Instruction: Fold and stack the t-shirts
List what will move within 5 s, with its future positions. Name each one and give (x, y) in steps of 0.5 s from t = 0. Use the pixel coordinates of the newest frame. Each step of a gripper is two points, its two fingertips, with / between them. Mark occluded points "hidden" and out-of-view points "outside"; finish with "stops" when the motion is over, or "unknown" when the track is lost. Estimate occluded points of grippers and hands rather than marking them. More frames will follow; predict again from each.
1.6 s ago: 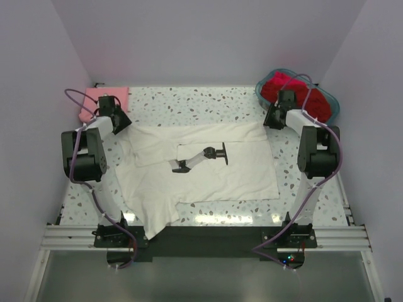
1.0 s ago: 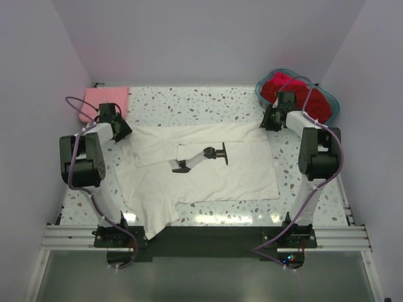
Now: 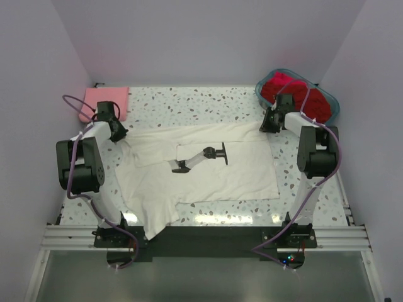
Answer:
robot's left gripper: (123, 137)/(123, 137) (120, 140)/(123, 139) (120, 134)/(131, 128) (128, 146)/(139, 140) (128, 154)/(139, 148) (127, 154)/(139, 148) (127, 153)/(139, 147) (127, 153)/(139, 147) (127, 153)/(139, 148) (135, 128)/(138, 127) (131, 132)/(133, 130)
robot's right gripper: (261, 130)/(264, 131) (261, 130)/(264, 131) (264, 134)/(268, 135) (264, 138)/(267, 140) (267, 139)/(267, 139) (266, 139)/(269, 141) (265, 139)/(268, 141) (267, 137)/(267, 137) (271, 138)/(271, 138) stops

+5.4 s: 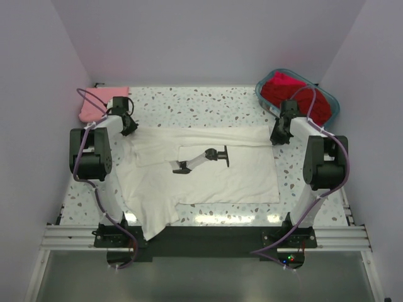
robot's left gripper: (130, 132)/(133, 130) (130, 131)/(135, 128) (130, 132)/(135, 128) (127, 132)/(135, 127) (124, 124)/(138, 116) (123, 160)/(137, 152) (128, 163)/(140, 156) (130, 165)/(142, 159) (132, 164)/(140, 159) (134, 164)/(139, 161) (135, 161)/(135, 160)
robot's right gripper: (274, 144)/(274, 144) (271, 130)/(276, 132) (259, 128)/(263, 129) (263, 125)/(268, 127) (235, 118)/(243, 119) (176, 146)/(183, 147) (170, 152)/(176, 154) (170, 154)/(175, 155) (173, 156)/(173, 156) stops

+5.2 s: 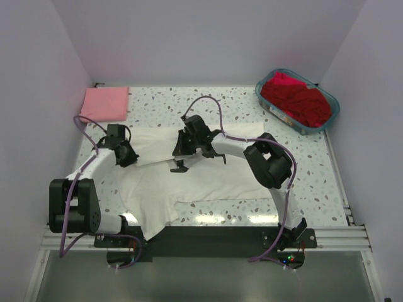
robot's left gripper: (135, 161)/(135, 161) (140, 169)/(140, 169) (140, 170)/(141, 169) (133, 148)/(142, 142) (132, 149)/(142, 143) (132, 151)/(142, 145) (132, 153)/(142, 147) stops
robot's right gripper: (174, 154)/(174, 154) (175, 155)/(175, 155) (176, 158)/(178, 158) (188, 145)/(192, 143) (195, 141)/(198, 137) (196, 144)/(199, 141) (198, 143)/(198, 143) (200, 144)/(200, 144) (200, 146)/(202, 144) (213, 141)/(216, 137) (215, 142)/(217, 139)

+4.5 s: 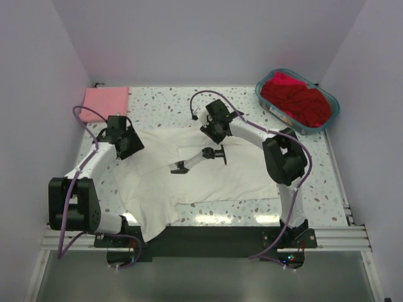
white t-shirt with robot arm print: (191, 171) (191, 171) (191, 171) (191, 171) (191, 171) (191, 170) (191, 168) (189, 166) (187, 163) stops
robot's left gripper: (132, 154)/(142, 148) (131, 155)/(142, 149) (131, 155)/(142, 149) (131, 155)/(142, 150) (131, 154)/(142, 148) (135, 146)/(144, 140) (133, 144)/(142, 138) (133, 140)/(143, 134) (137, 127)/(146, 121) (134, 125)/(146, 116) (119, 138)/(134, 128)
robot's right gripper: (214, 141)/(216, 138) (215, 142)/(217, 139) (216, 142)/(216, 142) (218, 142)/(218, 142) (223, 144)/(226, 142) (235, 143)/(240, 141) (247, 144)/(254, 142) (243, 127)/(251, 126) (248, 115)/(255, 115) (249, 116)/(258, 117) (253, 136)/(256, 137)

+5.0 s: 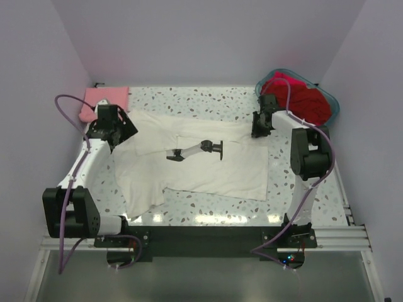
white t-shirt with robot arm print: (186, 160) (190, 153) (191, 152) (191, 152) (191, 152) (191, 152) (191, 152) (191, 152) (192, 152) (192, 149) (192, 144)
robot's left gripper: (119, 140)/(133, 131) (119, 159)/(134, 149) (123, 173)/(135, 165) (124, 182)/(133, 176) (122, 181)/(130, 175) (124, 179)/(126, 178) (125, 178)/(126, 178) (125, 178)/(126, 178) (124, 179)/(125, 178) (122, 160)/(122, 160) (124, 144)/(124, 144)
robot's right gripper: (253, 136)/(256, 136) (251, 120)/(255, 120) (251, 123)/(258, 123) (258, 155)/(266, 156) (264, 167)/(274, 169) (266, 173)/(276, 175) (271, 173)/(280, 176) (269, 174)/(276, 177) (276, 179)/(276, 179) (278, 157)/(278, 157) (273, 146)/(273, 146)

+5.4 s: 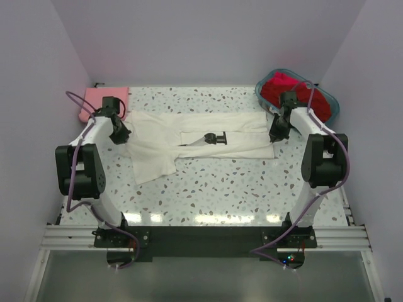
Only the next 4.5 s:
robot's left gripper: (125, 142)/(125, 142) (126, 138)/(126, 138) (126, 139)/(126, 139) (126, 137)/(128, 136) (119, 138)/(133, 129) (141, 166)/(152, 163) (148, 170)/(153, 169) (153, 160)/(153, 160) (154, 116)/(154, 116) (152, 112)/(154, 112)
robot's right gripper: (272, 141)/(272, 141) (274, 142)/(274, 142) (272, 139)/(272, 139) (268, 137)/(271, 138) (264, 131)/(278, 136) (250, 151)/(265, 154) (249, 157)/(264, 160) (248, 156)/(263, 158) (246, 153)/(261, 155) (238, 139)/(252, 141)

